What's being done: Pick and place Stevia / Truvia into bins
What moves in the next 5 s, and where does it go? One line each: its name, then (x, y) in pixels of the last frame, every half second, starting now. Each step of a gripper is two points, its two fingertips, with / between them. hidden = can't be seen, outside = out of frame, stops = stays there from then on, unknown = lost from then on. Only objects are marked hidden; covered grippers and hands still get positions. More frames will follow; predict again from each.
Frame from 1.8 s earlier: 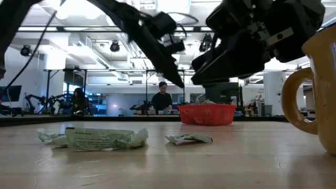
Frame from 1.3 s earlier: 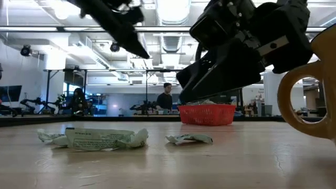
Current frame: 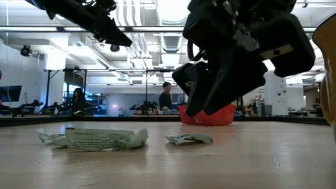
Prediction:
small crumpled sweetener packet: (189, 139) (189, 139) (190, 125) (190, 109) (193, 93) (203, 85) (206, 100) (207, 103) stops
robot's left gripper: (130, 45)/(131, 44) (130, 47)/(131, 46) (130, 48)/(131, 47) (130, 49)/(131, 48) (128, 56)/(129, 54) (127, 59)/(128, 58) (127, 59)/(128, 58) (124, 65)/(120, 62) (102, 88)/(91, 81) (96, 102)/(75, 96) (89, 134)/(64, 129)
robot's right gripper: (207, 112)/(192, 114) (199, 119)/(187, 120) (196, 143)/(185, 142) (195, 134)/(193, 134) (196, 92)/(195, 92) (207, 85)/(207, 85) (211, 102)/(212, 102) (209, 91)/(212, 91) (210, 69)/(208, 70) (221, 73)/(216, 74) (223, 72)/(218, 74)

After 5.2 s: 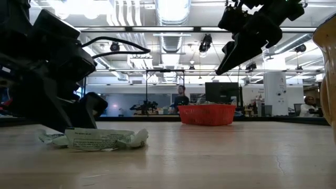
small crumpled sweetener packet: (54, 137) (61, 130) (131, 89) (163, 90) (194, 91) hidden hidden hidden hidden hidden hidden
robot's left gripper: (89, 137)/(65, 134) (77, 139)/(73, 138) (139, 91)/(139, 91) (178, 69)/(178, 69) (200, 88)/(200, 88) (197, 93)/(198, 93) (190, 84)/(193, 86) (146, 70)/(136, 66) (112, 71)/(95, 62) (104, 79)/(88, 71) (100, 86)/(84, 79)
robot's right gripper: (223, 72)/(218, 74) (223, 73)/(219, 75) (223, 73)/(219, 75) (223, 74)/(219, 77) (228, 84)/(224, 86) (231, 84)/(226, 86) (230, 79)/(224, 83) (206, 62)/(196, 69) (180, 74)/(164, 82) (154, 104)/(137, 110) (149, 139)/(135, 140)

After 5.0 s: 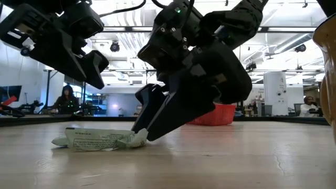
small crumpled sweetener packet: (132, 139) (125, 138) (144, 126) (186, 68) (217, 81) hidden hidden hidden hidden hidden hidden
printed pale green sweetener packet: (98, 139) (85, 140) stops
robot's left gripper: (100, 86)/(84, 79) (102, 86)/(87, 81) (101, 87)/(86, 81) (101, 88)/(86, 83) (101, 88)/(86, 83) (101, 88)/(86, 83) (104, 85)/(88, 80) (99, 113)/(72, 108) (99, 118)/(68, 112) (94, 113)/(72, 111) (97, 146)/(74, 148)
robot's right gripper: (149, 139)/(135, 140) (144, 142)/(140, 142) (157, 127)/(157, 127) (194, 65)/(194, 65) (225, 75)/(225, 75) (224, 92)/(224, 92) (220, 94)/(221, 91) (217, 79)/(216, 77) (218, 77)/(218, 75) (220, 81)/(220, 80) (220, 82)/(220, 80)

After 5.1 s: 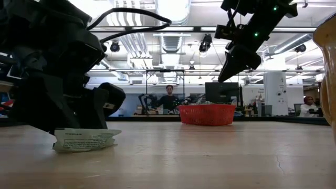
small pale sweetener packet: hidden (100, 138) (149, 112) (183, 81) (199, 95) hidden hidden hidden hidden hidden hidden
printed pale green sweetener packet: (86, 140) (86, 140) (86, 140) (86, 140) (86, 140) (86, 140) (86, 140) (86, 140) (84, 140) (78, 136) (81, 137)
robot's left gripper: (96, 146)/(74, 148) (95, 145)/(93, 145) (152, 111)/(151, 112) (185, 81)/(185, 81) (201, 93)/(202, 93) (193, 89)/(196, 89) (147, 102)/(136, 99) (129, 100)/(101, 93) (122, 136)/(81, 126) (113, 148)/(89, 145) (100, 155)/(97, 154)
robot's right gripper: (220, 81)/(220, 80) (220, 81)/(220, 80) (220, 81)/(219, 80) (222, 78)/(221, 77) (232, 69)/(230, 69) (239, 75)/(237, 75) (241, 78)/(239, 78) (239, 77)/(237, 76) stops

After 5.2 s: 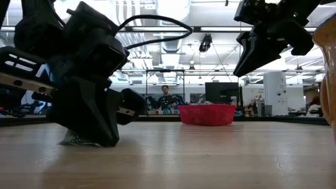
printed pale green sweetener packet: (82, 138) (171, 95) (192, 81) (204, 93) (206, 101) stops
robot's left gripper: (109, 146)/(108, 146) (191, 91)/(191, 91) (206, 76)/(206, 76) (214, 86)/(215, 86) (202, 72)/(206, 69) (157, 33)/(157, 30) (125, 29)/(122, 24) (110, 44)/(107, 38) (106, 38)/(101, 32) (103, 35)/(97, 28) (91, 34)/(84, 27)
robot's right gripper: (237, 76)/(236, 75) (237, 76)/(236, 75) (237, 76)/(235, 75) (238, 76)/(236, 75) (233, 72)/(232, 72) (227, 38)/(226, 38) (238, 38)/(237, 39) (251, 39)/(250, 40) (259, 43)/(257, 45) (271, 37)/(269, 38) (277, 35)/(275, 36)

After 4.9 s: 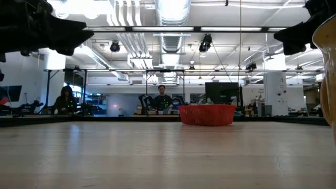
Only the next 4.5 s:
robot's left gripper: (95, 37)/(88, 30) (90, 47)/(83, 42) (89, 51)/(82, 46) (91, 60)/(83, 56) (91, 66)/(83, 63) (91, 70)/(83, 67) stops
robot's right gripper: (277, 38)/(274, 39) (273, 36)/(271, 37) (272, 42)/(269, 43) (271, 50)/(268, 51) stops

